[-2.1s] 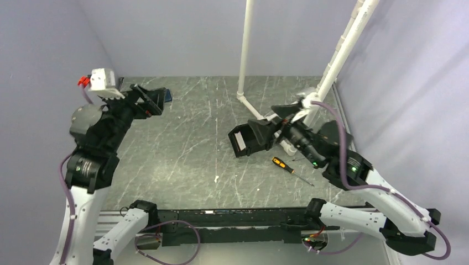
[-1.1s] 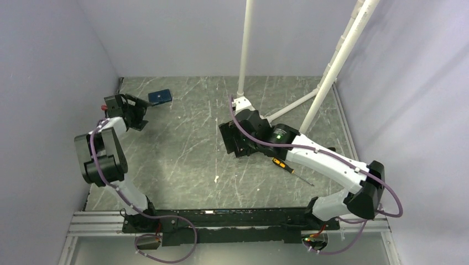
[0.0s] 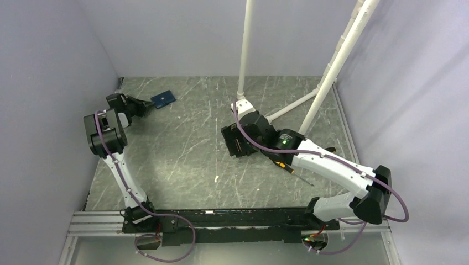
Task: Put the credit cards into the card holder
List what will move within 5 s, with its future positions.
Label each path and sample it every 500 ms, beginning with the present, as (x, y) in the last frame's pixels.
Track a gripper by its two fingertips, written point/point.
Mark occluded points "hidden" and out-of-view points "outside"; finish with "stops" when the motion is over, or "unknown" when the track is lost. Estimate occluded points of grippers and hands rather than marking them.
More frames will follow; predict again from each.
blue card holder: (163, 99) (186, 134) (195, 158) (197, 164) (200, 163) (202, 163) (199, 166) stops
robot's left gripper: (155, 103)/(155, 103) (184, 138)/(184, 138) (183, 157)/(184, 156) (177, 147)/(185, 135) (191, 153)/(197, 148) (193, 176)/(200, 169) (196, 157)/(196, 157) (198, 158)/(198, 158) (198, 158)/(198, 158) (198, 158)/(198, 158) (187, 163)/(200, 153)
robot's right gripper: (227, 143)/(248, 132) (221, 155)/(240, 144) (211, 166)/(224, 159) (205, 170)/(211, 167) (200, 177)/(204, 175) (213, 157)/(218, 155) (209, 163)/(216, 157) (200, 162)/(207, 155) (199, 162)/(203, 158) (207, 157)/(207, 157) (209, 157)/(209, 157)

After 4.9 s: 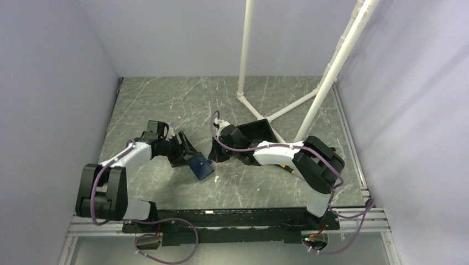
blue card holder: (201, 166) (198, 167) (198, 168) (198, 169) (200, 170) (203, 170) (204, 170) (199, 170) (191, 171) stops
robot's left gripper: (189, 163)/(199, 154) (187, 167)/(202, 158) (188, 163)/(194, 160) (183, 165)/(188, 162) (185, 164)/(191, 161) (189, 164)/(194, 161) (190, 163)/(193, 161) (183, 167)/(193, 162) (180, 170)/(194, 162) (181, 170)/(197, 161) (182, 170)/(198, 161)

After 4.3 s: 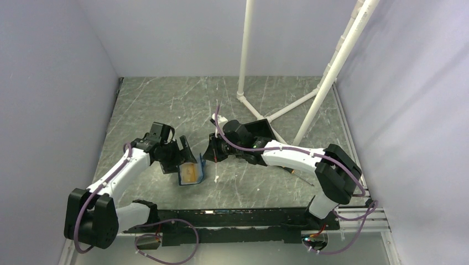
robot's left gripper: (180, 170)/(196, 161) (182, 170)/(198, 161) (184, 170)/(198, 163) (184, 169)/(194, 164) (177, 167)/(191, 159) (183, 168)/(196, 161) (184, 170)/(199, 161) (164, 154)/(181, 142) (161, 163)/(176, 149) (163, 166)/(178, 151) (167, 166)/(181, 152)
robot's right gripper: (203, 157)/(203, 157) (203, 157)/(203, 157) (203, 157)/(203, 157) (205, 156)/(205, 156) (206, 155)/(206, 155) (206, 155)/(206, 155) (214, 159)/(219, 156) (178, 173)/(192, 158) (177, 182)/(187, 170) (185, 180)/(195, 169) (191, 173)/(193, 171)

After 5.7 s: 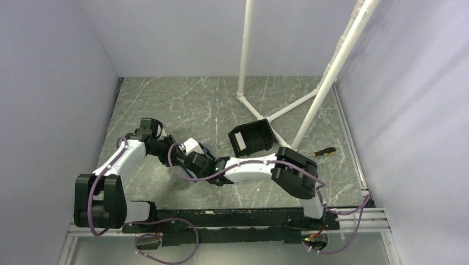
robot's left gripper: (182, 163)/(187, 159) (190, 163)/(190, 163) (194, 163)/(194, 163) (195, 163)/(195, 163) (195, 163)/(195, 163) (195, 163)/(195, 163) (195, 163)/(195, 163) (192, 161)/(192, 161) (195, 165)/(195, 165) (194, 168)/(194, 168) (193, 160)/(193, 160)
robot's right gripper: (199, 169)/(201, 167) (201, 167)/(203, 165) (202, 166)/(204, 164) (211, 146)/(219, 141) (194, 152)/(201, 146) (197, 171)/(198, 171) (207, 156)/(208, 155) (203, 161)/(205, 161) (202, 170)/(203, 169) (207, 173)/(210, 172) (202, 168)/(206, 166)

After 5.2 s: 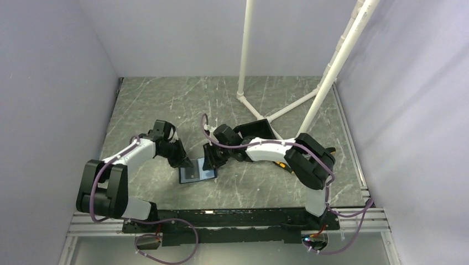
robot's left gripper: (193, 165)/(193, 165) (190, 161)/(190, 161) (189, 166)/(190, 165) (182, 139)/(193, 135) (185, 131)/(198, 128) (185, 135)/(198, 132) stops
robot's right gripper: (204, 168)/(207, 167) (207, 170)/(210, 168) (210, 173)/(214, 171) (214, 151)/(224, 144) (232, 137)/(249, 130) (231, 141)/(247, 137) (229, 142)/(245, 138) (229, 142)/(243, 139) (233, 141)/(242, 140) (233, 142)/(243, 140) (231, 144)/(245, 141)

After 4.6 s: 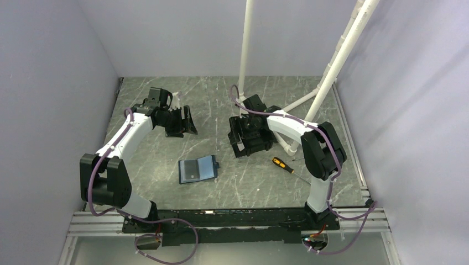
robot's left gripper: (184, 136)/(197, 132) (184, 136)/(197, 133) (184, 136)/(197, 133) (185, 136)/(197, 133) (185, 137)/(198, 133) (186, 137)/(199, 134) (200, 140)/(207, 137) (220, 143)/(221, 143) (227, 146)/(227, 146) (227, 147)/(228, 147) (230, 148)/(230, 148)

